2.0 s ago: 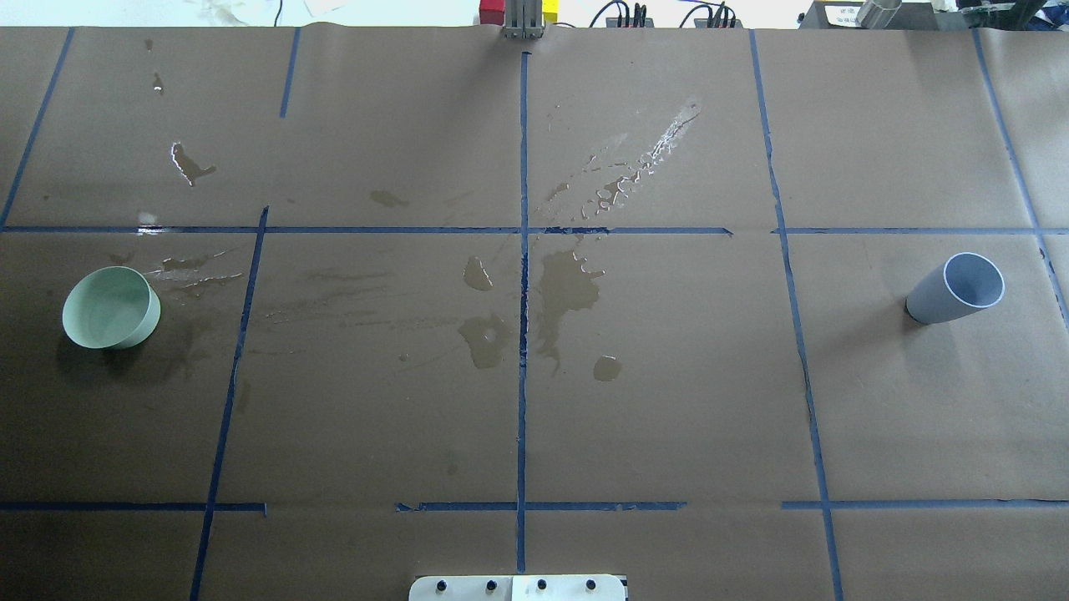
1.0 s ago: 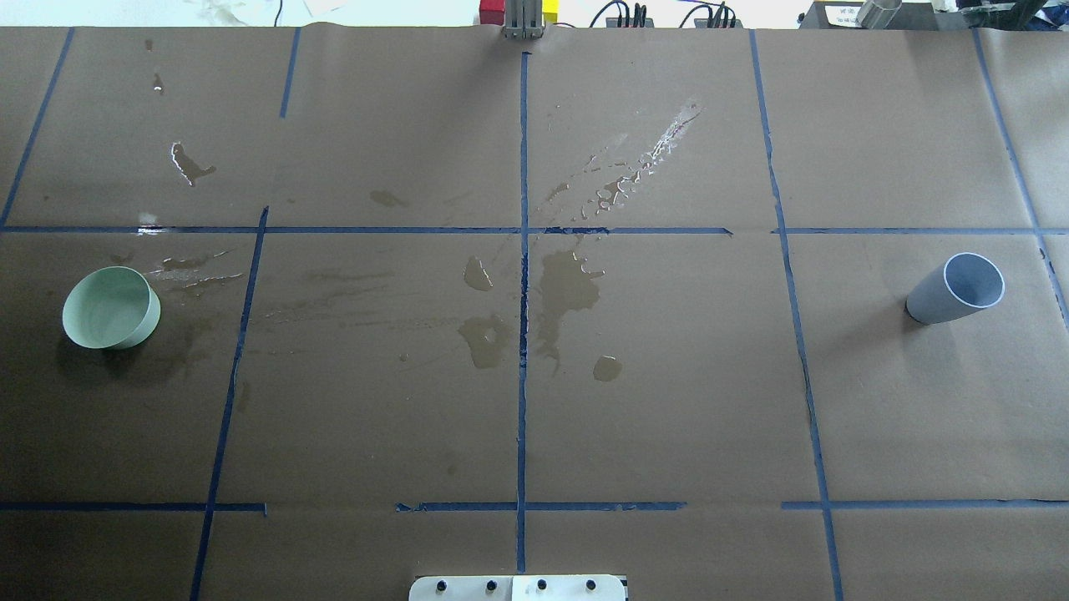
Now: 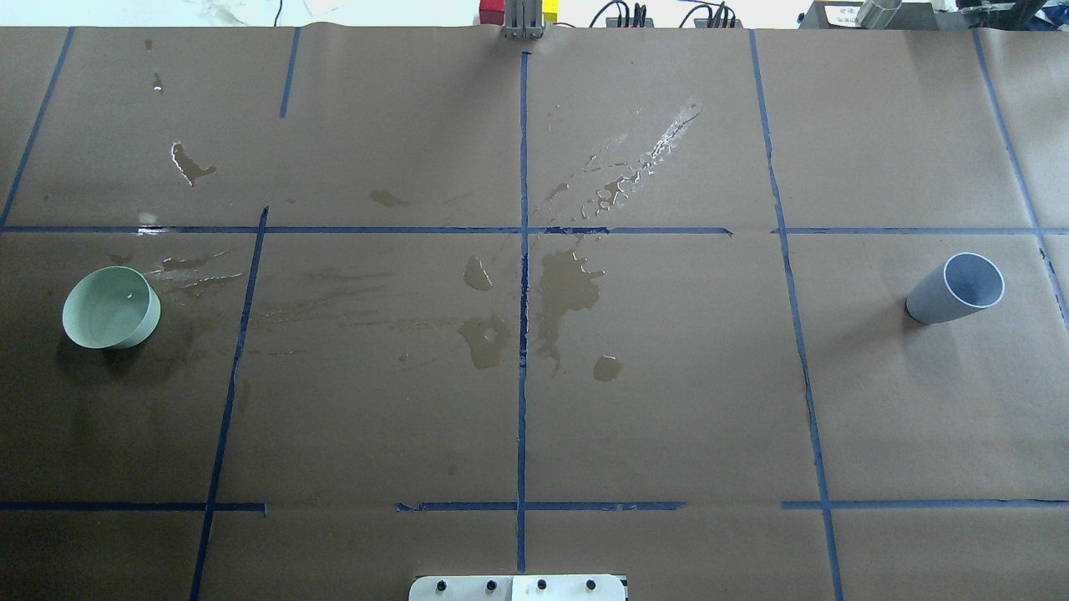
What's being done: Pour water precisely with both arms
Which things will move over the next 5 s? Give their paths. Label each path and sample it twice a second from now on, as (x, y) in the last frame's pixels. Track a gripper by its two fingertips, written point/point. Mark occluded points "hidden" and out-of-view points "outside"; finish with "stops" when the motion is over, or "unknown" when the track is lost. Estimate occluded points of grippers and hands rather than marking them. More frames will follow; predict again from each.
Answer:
pale green bowl: (110, 307) (110, 307) (110, 307) (112, 307) (117, 309) (251, 266) (398, 264) (470, 277) (497, 285) (524, 294) (524, 294)
robot's left gripper: outside (21, 302)/(79, 294) (54, 320)/(104, 313) (81, 321)/(89, 320) (107, 304)/(109, 304) (202, 261)/(205, 261) (371, 284)/(373, 284) (456, 290)/(458, 290) (480, 303)/(482, 303) (484, 303)/(493, 302) (461, 299)/(509, 292)

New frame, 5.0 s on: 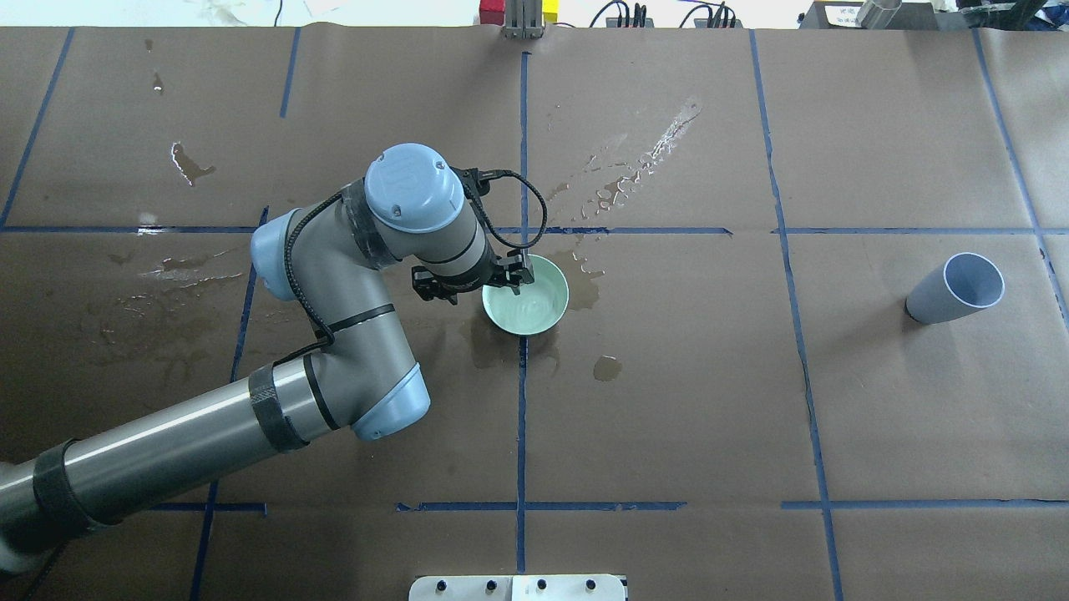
robot's left gripper: (460, 298)/(509, 291) (392, 280)/(454, 272) (306, 268)/(368, 265) (296, 270)/(358, 267) stops
robot's right gripper: outside outside outside (1039, 246)/outside (954, 286)/(1015, 283) (940, 318)/(1001, 313) (942, 327)/(1003, 321) (929, 322)/(988, 318) (916, 313)/(975, 310) (909, 303)/(968, 300) (912, 293)/(972, 291)

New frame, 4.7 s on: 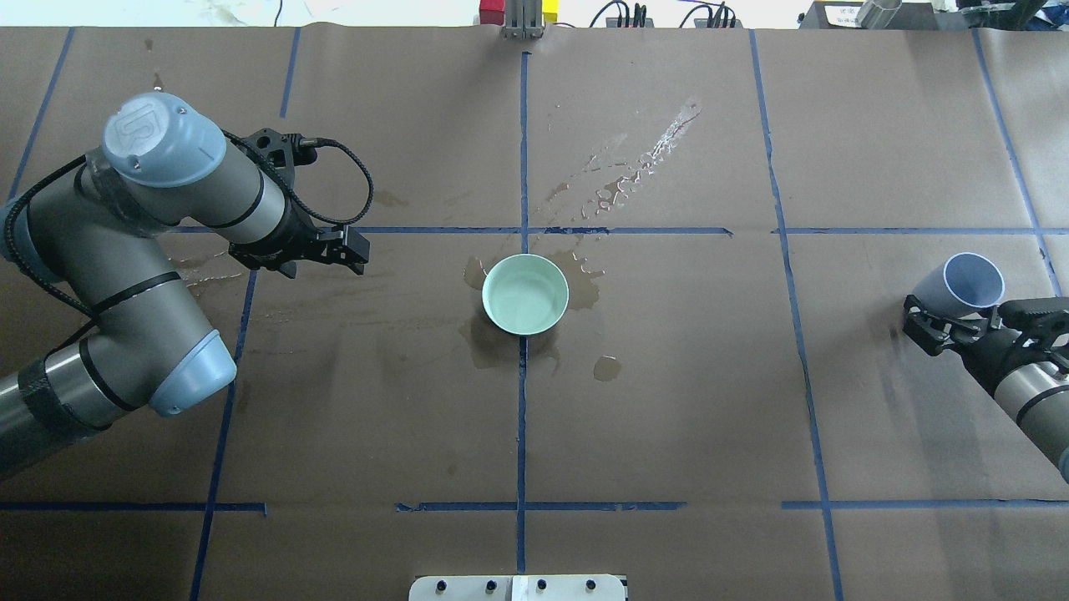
tall blue cup: (955, 289) (955, 289) (955, 287) (954, 284) (952, 281) (942, 261) (882, 242) (821, 223) (760, 212) (702, 218) (643, 224)
robot's right gripper: (909, 299)/(968, 296) (914, 291)/(974, 289) (910, 287)/(971, 285) (909, 286)/(970, 283) (914, 279)/(966, 277) (902, 261)/(957, 254) (842, 232)/(898, 219) (771, 219)/(826, 200) (698, 211)/(753, 184) (647, 209)/(702, 178) (613, 235)/(662, 200)

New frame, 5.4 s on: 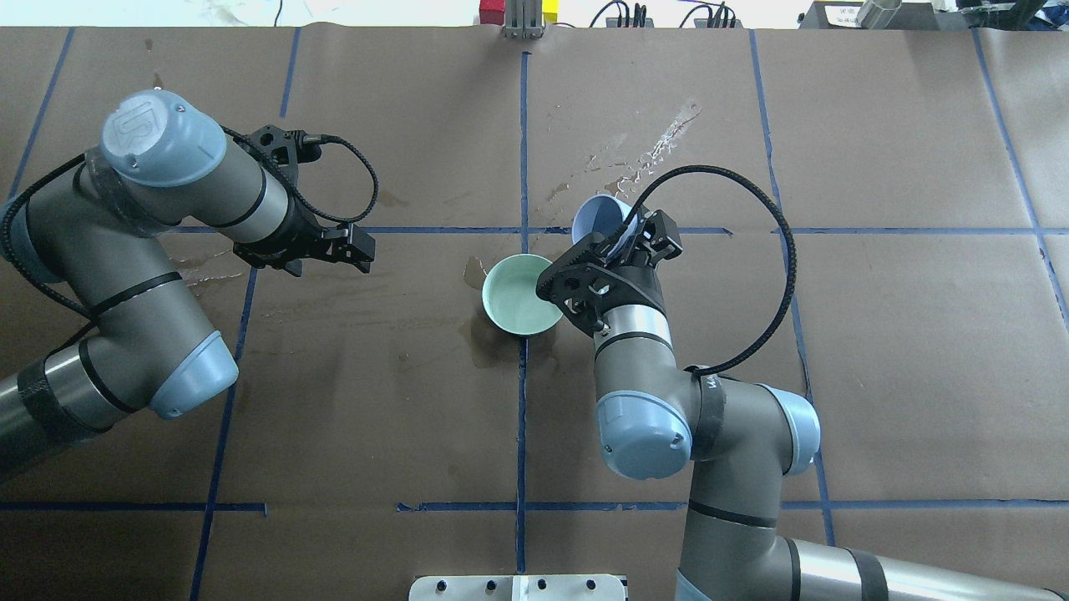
robot's right gripper: (598, 241)/(643, 206) (589, 242)/(625, 204) (588, 248)/(617, 207) (592, 250)/(614, 209) (595, 251)/(614, 210) (596, 252)/(612, 211) stops

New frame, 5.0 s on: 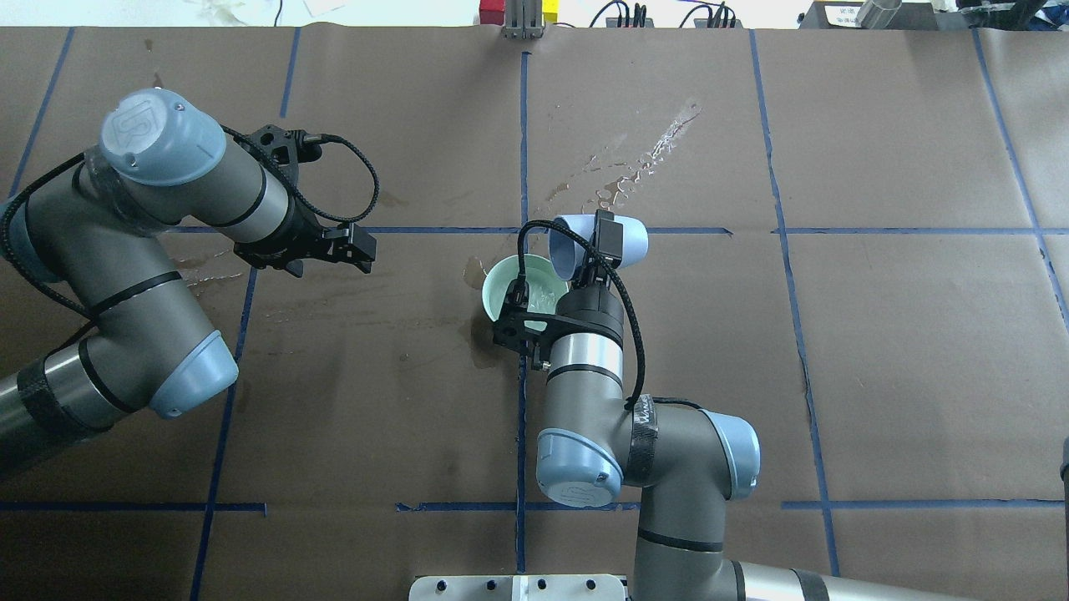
tall blue cup: (598, 244) (585, 234) (580, 200) (632, 159) (734, 147) (853, 171) (911, 209) (951, 233) (950, 243) (948, 253) (947, 257)
robot's right gripper: (586, 251)/(605, 210) (563, 244)/(599, 206) (559, 215)/(613, 186) (606, 171)/(665, 156) (707, 148)/(768, 137) (820, 181)/(876, 173) (876, 219)/(925, 213) (915, 238)/(967, 232) (913, 254)/(964, 247) stops

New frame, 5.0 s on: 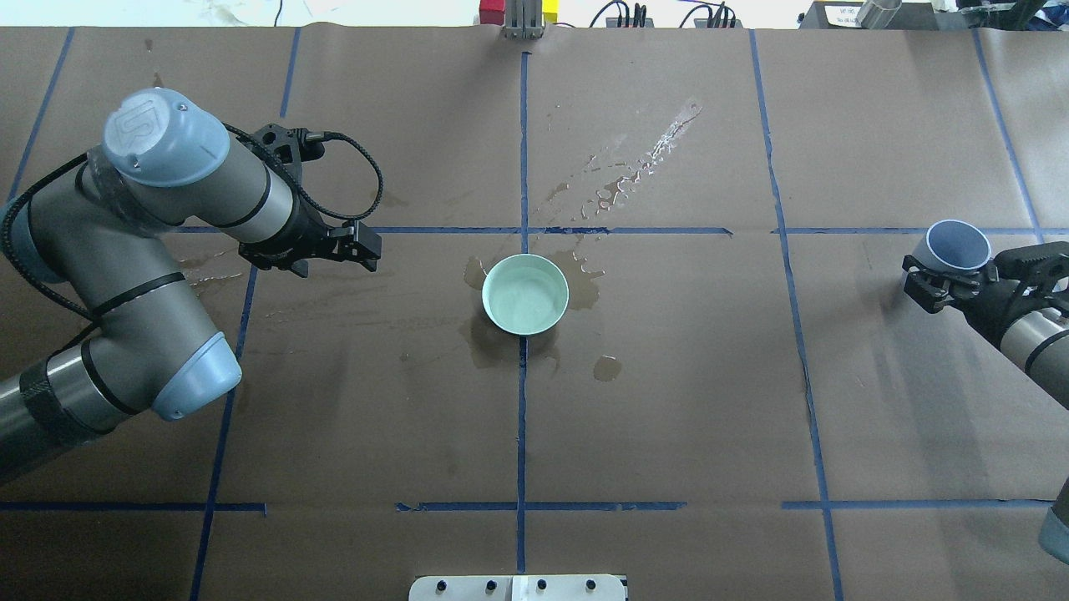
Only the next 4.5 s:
robot's right gripper: (907, 258)/(959, 251) (907, 259)/(963, 251) (909, 264)/(967, 255) (917, 284)/(974, 273) (946, 316)/(1001, 303) (989, 349)/(1041, 332) (1040, 344)/outside outside outside outside

